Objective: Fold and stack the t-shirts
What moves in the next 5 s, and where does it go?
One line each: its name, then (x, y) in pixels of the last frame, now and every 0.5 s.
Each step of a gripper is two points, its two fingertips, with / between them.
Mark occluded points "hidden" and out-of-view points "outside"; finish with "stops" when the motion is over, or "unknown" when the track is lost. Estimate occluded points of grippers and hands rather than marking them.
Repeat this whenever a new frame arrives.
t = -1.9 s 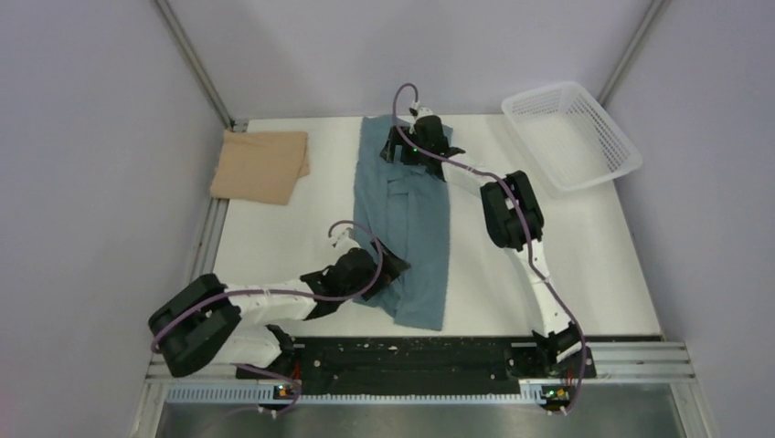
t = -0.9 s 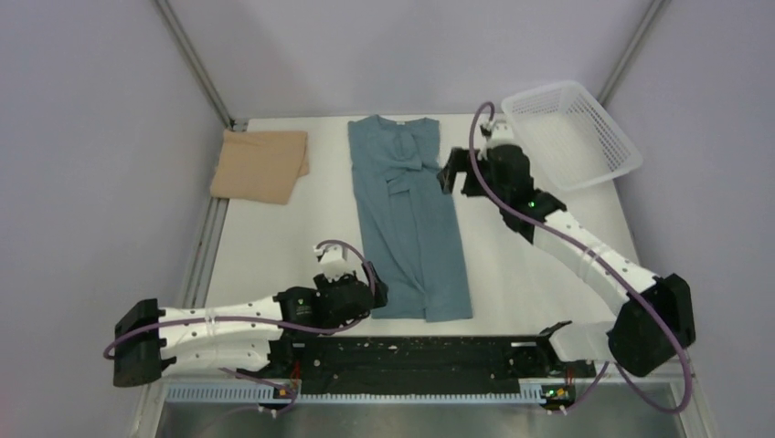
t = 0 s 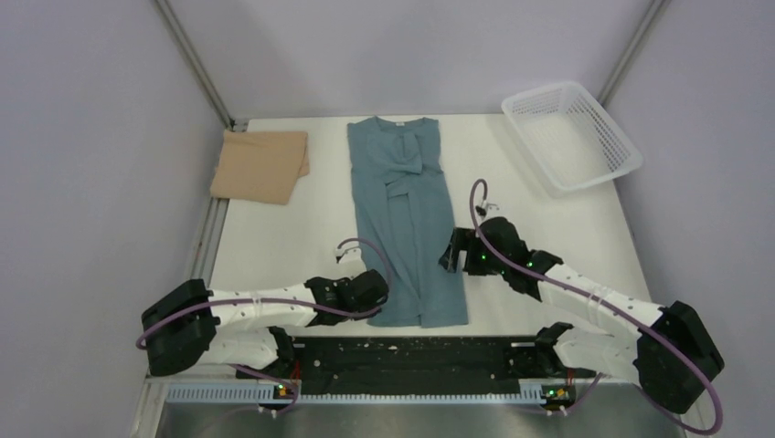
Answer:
blue t-shirt: (407, 221) (406, 224) (406, 226) (405, 229) (404, 236) (401, 225) (399, 208) (398, 199) stops
robot's left gripper: (376, 306)/(376, 306) (376, 311)/(376, 311) (371, 314)/(377, 313) (380, 321)/(380, 321) (375, 332)/(375, 332) (379, 295)/(379, 295) (366, 241)/(366, 241) (357, 221)/(357, 221) (337, 209)/(365, 195) (342, 233)/(369, 220) (378, 255)/(404, 249)
robot's right gripper: (441, 260)/(468, 262) (455, 309)/(475, 308) (455, 315)/(458, 315) (454, 316)/(455, 316) (462, 328)/(462, 328) (450, 291)/(450, 291) (429, 234)/(429, 234) (430, 211)/(430, 211) (419, 187)/(435, 191) (411, 209)/(438, 207) (391, 230)/(416, 227)

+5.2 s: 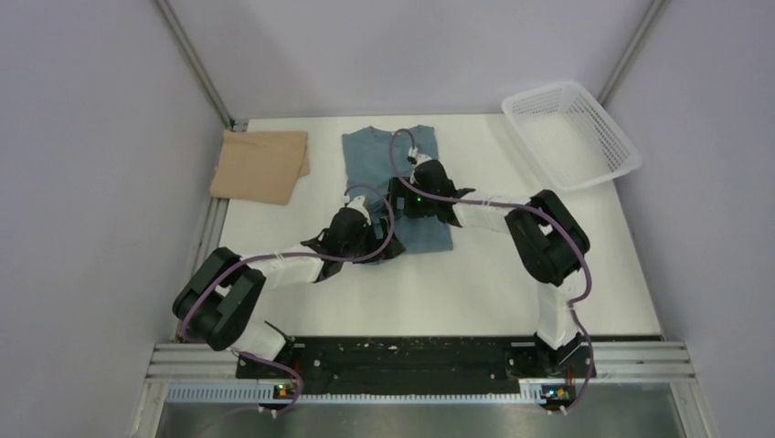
blue t-shirt: (395, 194) (395, 193) (395, 192) (395, 192) (395, 192) (398, 201) (407, 217) (417, 219) (418, 214) stops
robot's left gripper: (377, 253)/(404, 248) (374, 252)/(401, 247) (341, 250)/(370, 241) (355, 260)/(372, 253) (365, 256)/(365, 256) (359, 263)/(359, 263) (353, 267)/(353, 267) (358, 223)/(358, 223) (361, 188)/(362, 188) (357, 187)/(372, 179) (368, 175)/(393, 164)
robot's right gripper: (383, 211)/(408, 210) (404, 172)/(431, 174) (439, 219)/(467, 221) (435, 231)/(453, 233) (439, 238)/(454, 239) (449, 246)/(449, 246) (457, 243)/(457, 243) (465, 218)/(466, 218) (466, 184)/(466, 184) (455, 174)/(468, 179) (452, 161)/(478, 170)

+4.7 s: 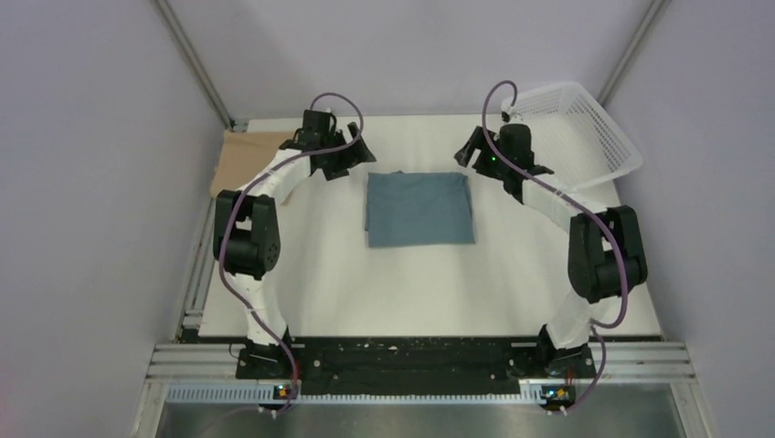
blue t-shirt: (419, 209) (419, 209) (417, 211) (417, 212) (417, 212) (417, 211) (413, 208) (372, 185) (294, 147) (276, 147) (263, 156)
robot's left gripper: (350, 173)/(375, 159) (376, 188)/(399, 176) (374, 191)/(397, 179) (324, 187)/(355, 176) (320, 236)/(350, 222) (358, 228)/(386, 217) (386, 214)/(389, 214) (346, 180)/(348, 181) (281, 136)/(283, 136) (251, 128)/(254, 129) (254, 144)/(256, 144)
robot's right gripper: (456, 156)/(478, 164) (440, 173)/(466, 181) (439, 180)/(465, 189) (440, 175)/(475, 171) (434, 198)/(469, 192) (445, 199)/(481, 194) (452, 199)/(489, 195) (458, 198)/(495, 194) (462, 196)/(501, 193) stops

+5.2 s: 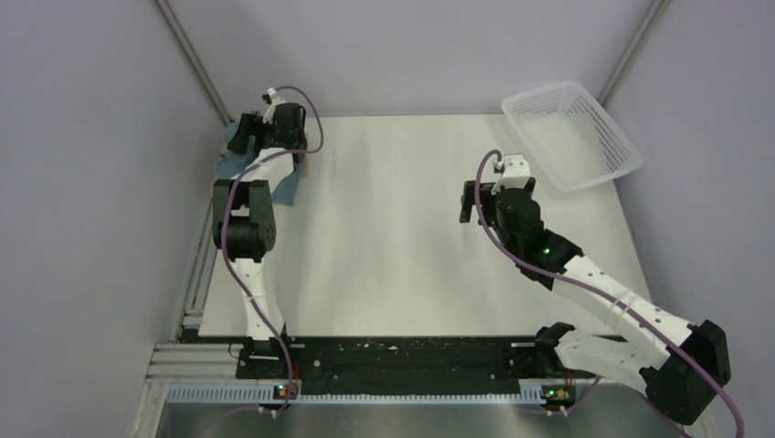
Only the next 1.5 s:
robot's left gripper: (230, 147)/(255, 150) (246, 142)/(280, 137) (328, 183)/(361, 178) (301, 240)/(332, 230)
robot's right gripper: (464, 196)/(502, 193) (462, 197)/(501, 194) (468, 212)/(504, 213) (468, 234)/(501, 236)

